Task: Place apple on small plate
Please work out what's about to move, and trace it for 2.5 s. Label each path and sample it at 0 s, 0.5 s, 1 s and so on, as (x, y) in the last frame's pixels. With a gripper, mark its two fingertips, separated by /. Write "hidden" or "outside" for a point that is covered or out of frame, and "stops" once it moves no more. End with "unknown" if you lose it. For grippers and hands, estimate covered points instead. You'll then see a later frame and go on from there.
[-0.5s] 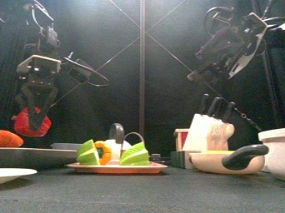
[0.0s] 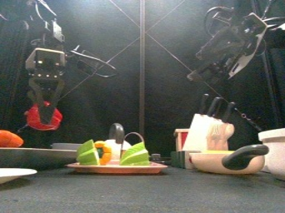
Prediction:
red toy apple: (44, 117) (26, 120) (8, 123) (10, 125) (4, 148) (4, 148)
robot's left gripper: (43, 114)/(44, 109) (38, 105)/(16, 86) (4, 123)/outside (23, 129)/outside (21, 135)/outside (22, 131)/outside

